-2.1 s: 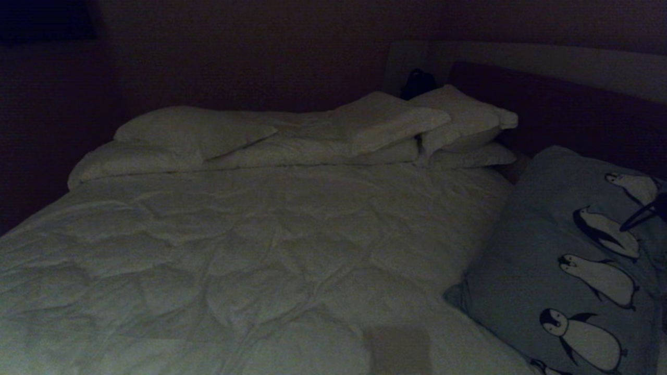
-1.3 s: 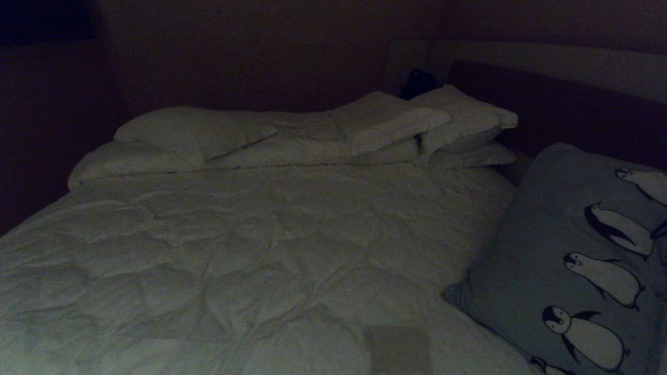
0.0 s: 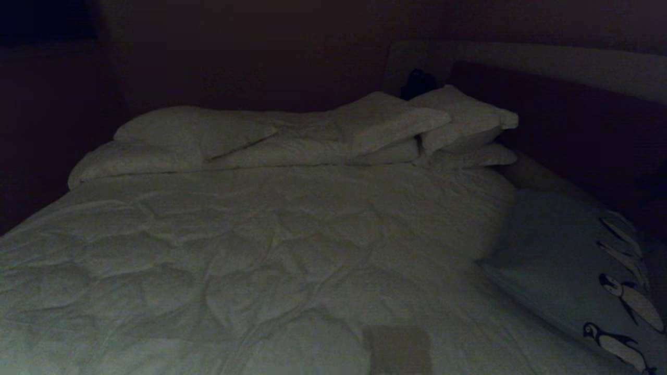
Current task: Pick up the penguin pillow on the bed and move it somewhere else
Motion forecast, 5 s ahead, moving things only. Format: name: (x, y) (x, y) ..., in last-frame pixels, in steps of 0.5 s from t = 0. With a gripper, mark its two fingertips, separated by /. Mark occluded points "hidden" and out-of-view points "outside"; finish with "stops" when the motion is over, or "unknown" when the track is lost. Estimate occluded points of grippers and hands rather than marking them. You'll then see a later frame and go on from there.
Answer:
blue penguin pillow: (582, 279) (582, 279) (582, 279) (582, 279) (582, 279) (582, 279) (582, 279) (582, 279) (582, 279) (577, 275) (570, 268)
robot's right gripper: (625, 178)/(653, 188) (616, 235)/(616, 235) (561, 248)/(561, 248) (538, 280)/(540, 278) (509, 296)/(532, 275) (493, 302)/(520, 271) (489, 290)/(521, 257) (497, 286)/(530, 251) (492, 285)/(525, 251) (501, 281)/(525, 257) (505, 241)/(506, 240)

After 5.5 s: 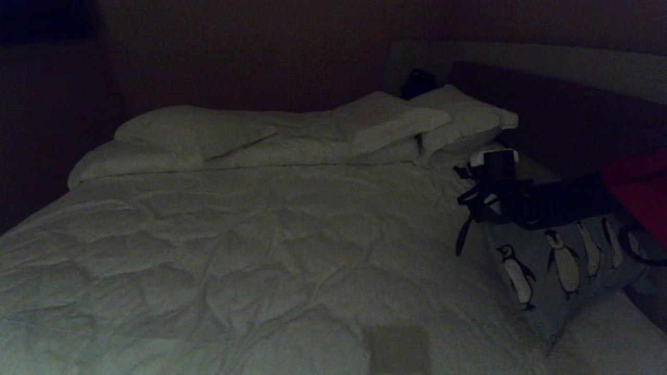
blue penguin pillow: (563, 260) (547, 245) (539, 245) (532, 242) stops
robot's right gripper: (489, 194)/(490, 194) (480, 178)/(481, 178) (470, 187)/(485, 183) (445, 178)/(477, 170) (455, 156)/(498, 150) (564, 177)/(594, 184) (618, 223)/(618, 223) (639, 248)/(639, 248) (640, 254)/(661, 267) (629, 248)/(663, 265) (617, 237)/(653, 252)

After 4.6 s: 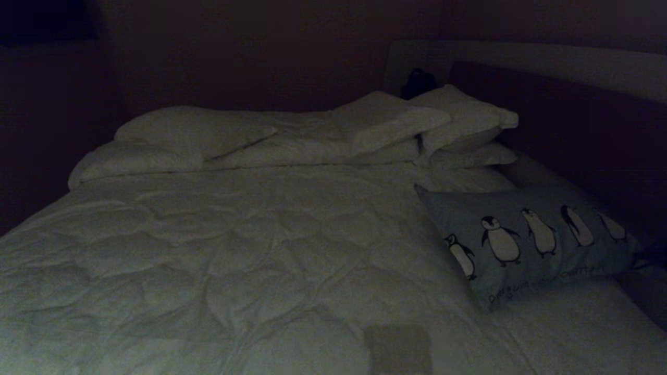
blue penguin pillow: (529, 242) (529, 242) (529, 242) (527, 243) (526, 245) (528, 245) (530, 245) (525, 239) (519, 233) (525, 236) (533, 250)
robot's right gripper: (628, 245)/(663, 261) (612, 236)/(648, 249) (592, 227)/(627, 237) (568, 235)/(601, 243) (557, 246)/(590, 252) (559, 253)/(585, 257) (565, 255)/(577, 256) (579, 241)/(579, 241) (599, 195)/(599, 195) (604, 213)/(604, 213) (603, 242)/(604, 242)

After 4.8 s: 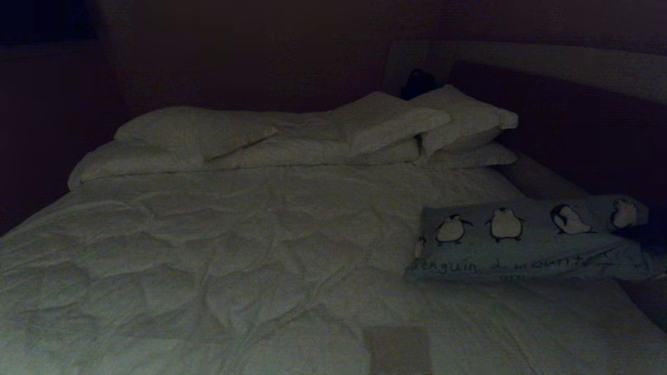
blue penguin pillow: (529, 239) (531, 263) (529, 283) (533, 290) (538, 295) (542, 299) stops
robot's right gripper: (605, 229)/(605, 229) (595, 269)/(595, 269) (576, 302)/(576, 302) (572, 312)/(582, 310) (600, 313)/(619, 299) (635, 314)/(661, 286) (611, 204)/(626, 201) (590, 184)/(590, 184) (553, 210)/(553, 210) (539, 228)/(539, 227) (538, 251)/(544, 243)

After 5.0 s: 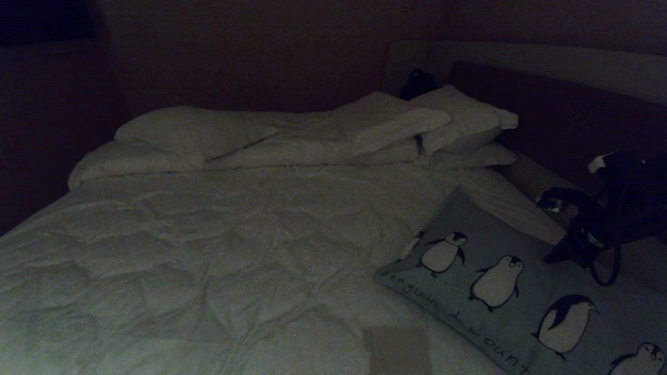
blue penguin pillow: (540, 300) (540, 300) (540, 300) (540, 300) (539, 300) (538, 300) (538, 300) (539, 300) (540, 297) (547, 282) (555, 266)
robot's right gripper: (538, 251)/(544, 243) (528, 256)/(543, 235) (531, 266)/(544, 235) (525, 278)/(534, 241) (514, 288)/(523, 255) (508, 297)/(517, 266) (509, 302)/(518, 272) (510, 292)/(515, 276) (514, 277)/(516, 272) (518, 258)/(518, 257) (529, 235)/(529, 235)

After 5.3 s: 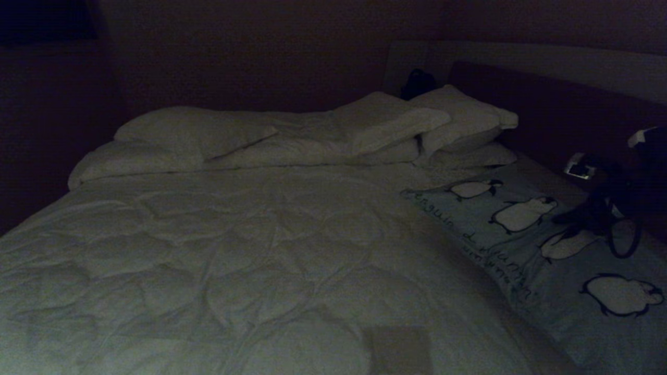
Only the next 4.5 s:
blue penguin pillow: (560, 256) (564, 253) (569, 250) (572, 248) (571, 251) (570, 255) (568, 253) (563, 257) (560, 261) (558, 262)
robot's right gripper: (548, 212)/(548, 212) (574, 192)/(574, 192) (572, 197)/(572, 197) (568, 199)/(568, 198) (568, 203)/(568, 203) (563, 206)/(563, 206) (562, 206)/(562, 206) (559, 210)/(560, 210) (554, 214)/(564, 210) (560, 197)/(585, 188)

